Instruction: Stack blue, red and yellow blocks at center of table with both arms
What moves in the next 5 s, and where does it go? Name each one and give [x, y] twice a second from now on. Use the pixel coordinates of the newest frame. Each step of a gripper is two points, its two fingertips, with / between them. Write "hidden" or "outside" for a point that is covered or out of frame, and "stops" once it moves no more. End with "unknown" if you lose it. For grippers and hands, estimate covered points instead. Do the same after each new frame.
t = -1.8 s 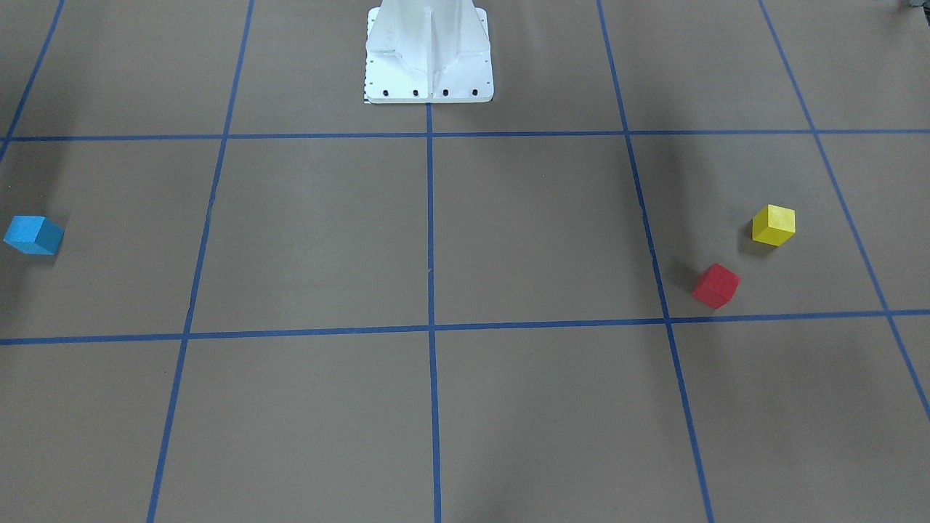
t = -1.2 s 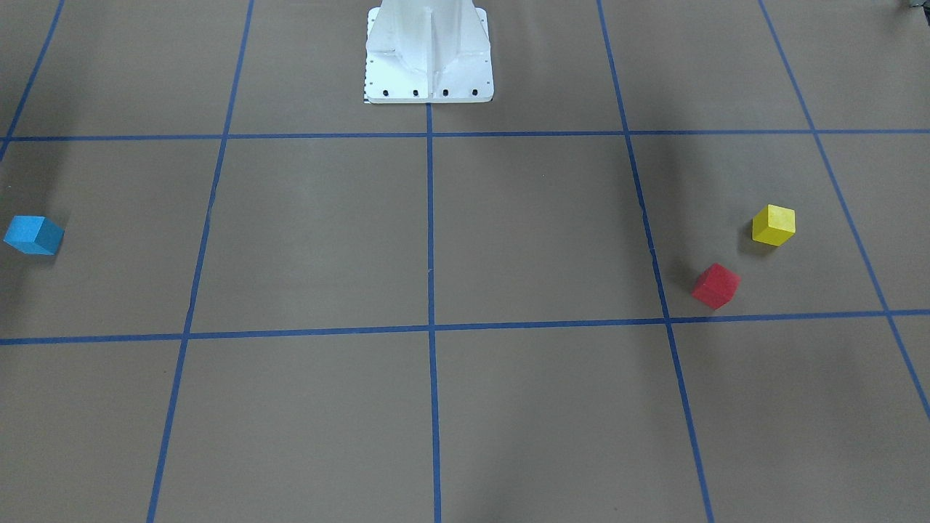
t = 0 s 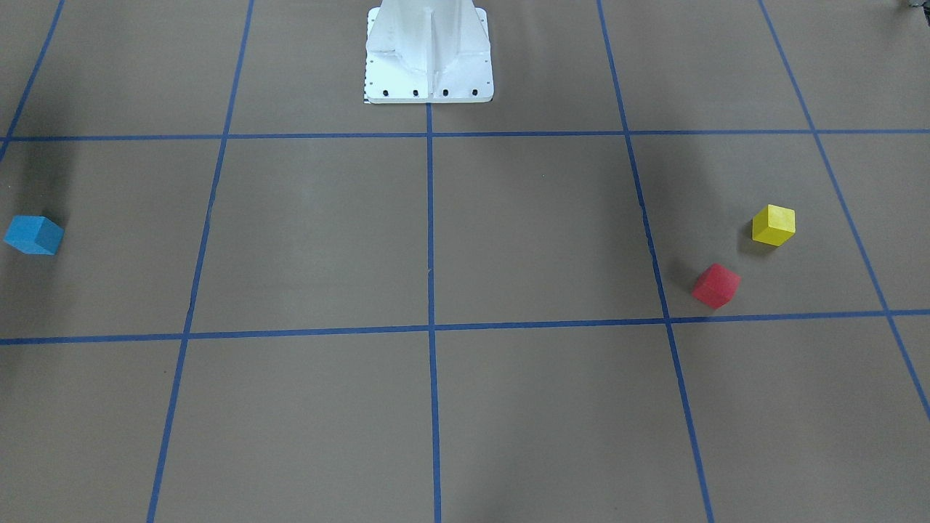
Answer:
blue block: [33, 235] [33, 235] [34, 235] [43, 238] [52, 240] [62, 243] [167, 271] [277, 287] [394, 279] [430, 265] [435, 262]
robot's right gripper: outside outside [28, 238]/outside [48, 239]/outside [56, 233]/[16, 236] [82, 243]/[51, 247] [162, 285]/[129, 290] [303, 280]/[271, 286] [413, 276]/[383, 277] [451, 260]/[421, 260] [455, 257]/[419, 258]

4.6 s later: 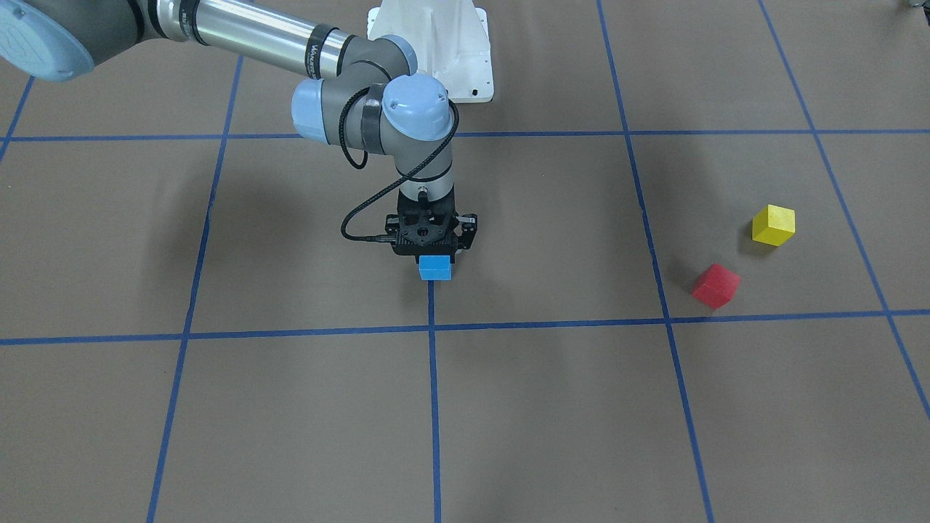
red block: [715, 286] [715, 286] [715, 286] [715, 286] [715, 286] [715, 286] [715, 286] [713, 287] [712, 288] [696, 278] [630, 259]
robot's left gripper: outside outside outside outside/[924, 222] [870, 258]/[811, 234] [783, 267]/[731, 243] [747, 288]/[697, 265] [739, 303]/[690, 281] [730, 300]/[685, 278] [711, 293]/[683, 279] [667, 278]/[635, 268]
robot's right gripper: [451, 260]/[422, 260] [458, 256]/[416, 257] [446, 267]/[390, 269] [308, 319]/[241, 326] [70, 338]/outside outside outside outside outside outside outside

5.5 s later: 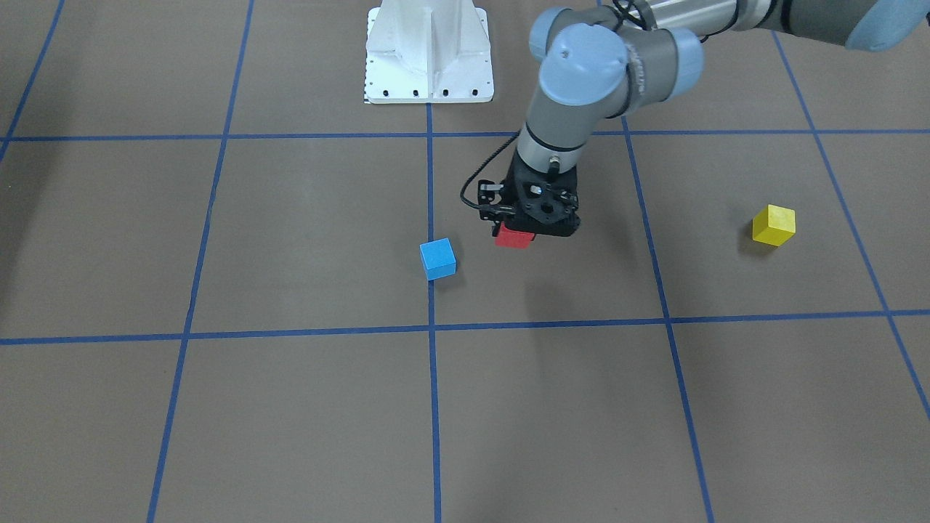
red block: [514, 231] [450, 228] [444, 241] stops
robot's left gripper: [530, 241]/[498, 237] [461, 235]/[430, 240] [459, 248]/[429, 256] [460, 257]/[431, 265] [455, 252]/[426, 259] [452, 248]/[423, 254] [453, 248]/[423, 255] [452, 251]/[423, 257] [456, 254]/[426, 260] [461, 253]/[422, 261] [464, 248]/[411, 255]

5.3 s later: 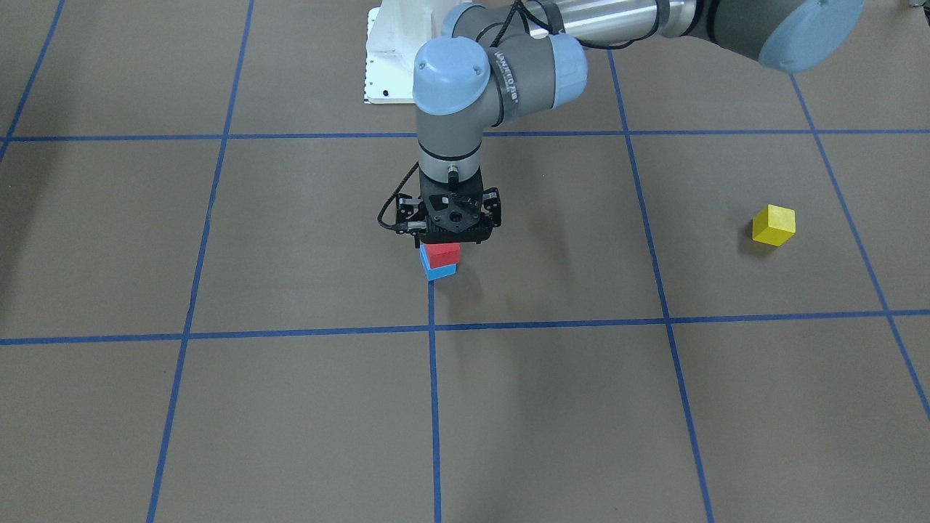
yellow block: [773, 225] [773, 225] [773, 225] [773, 225] [773, 225] [772, 225] [766, 225] [761, 225] [735, 223] [638, 212] [551, 212]
robot's left gripper: [477, 245]/[421, 249] [590, 224]/[532, 217] [751, 208]/[693, 195] [821, 200]/[768, 191] [820, 220]/[770, 212] [811, 224]/[762, 214] [798, 227]/[750, 215] [784, 228]/[754, 221] [765, 228]/[737, 221] [684, 220]/[652, 217] [524, 196]/[492, 198]

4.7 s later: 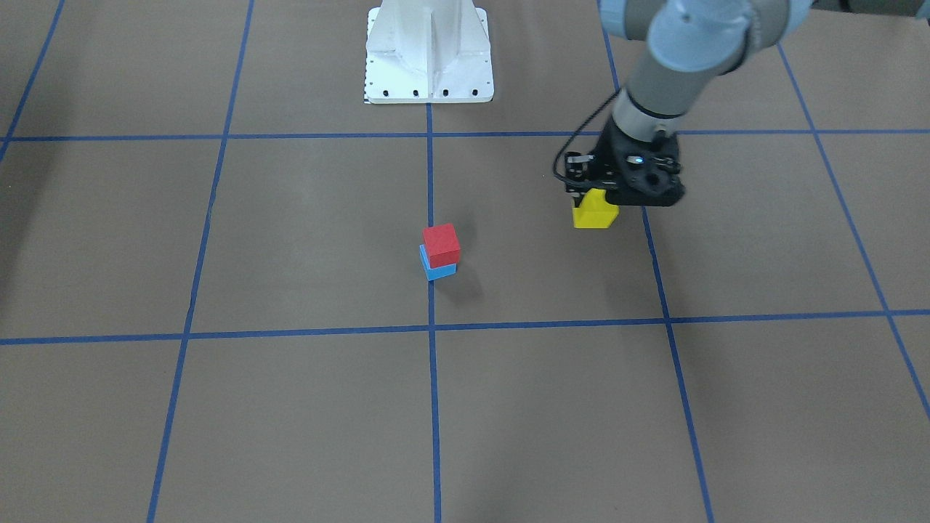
yellow block: [596, 208] [517, 216] [443, 224] stops
robot's left gripper: [611, 207]/[578, 206] [480, 199]/[447, 204] [458, 222]/[426, 229] [455, 234]/[422, 240] [455, 232]/[423, 238] [454, 230]/[422, 236] [461, 230]/[422, 237] [468, 209]/[411, 217] [583, 184]/[522, 181] [783, 190]/[716, 178] outside/[893, 194]

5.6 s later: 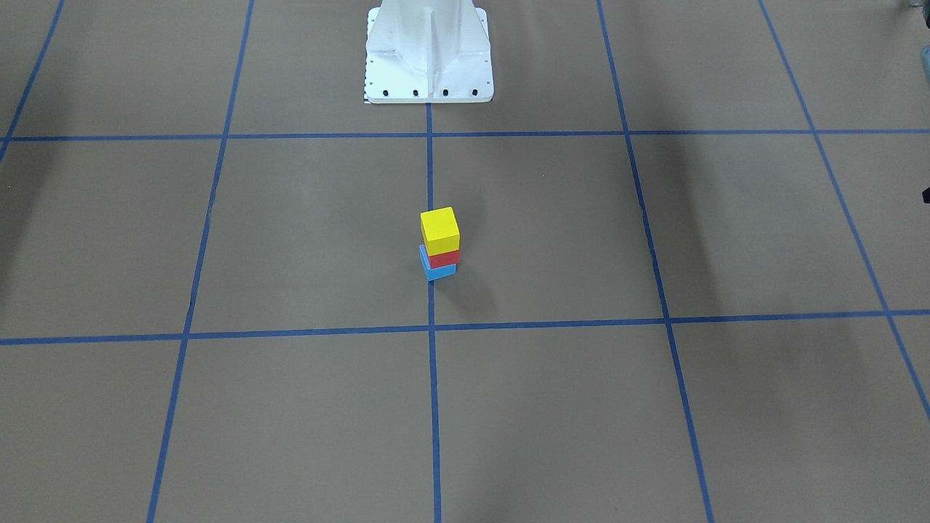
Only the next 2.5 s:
robot's left gripper: outside/[928, 198] outside outside stops

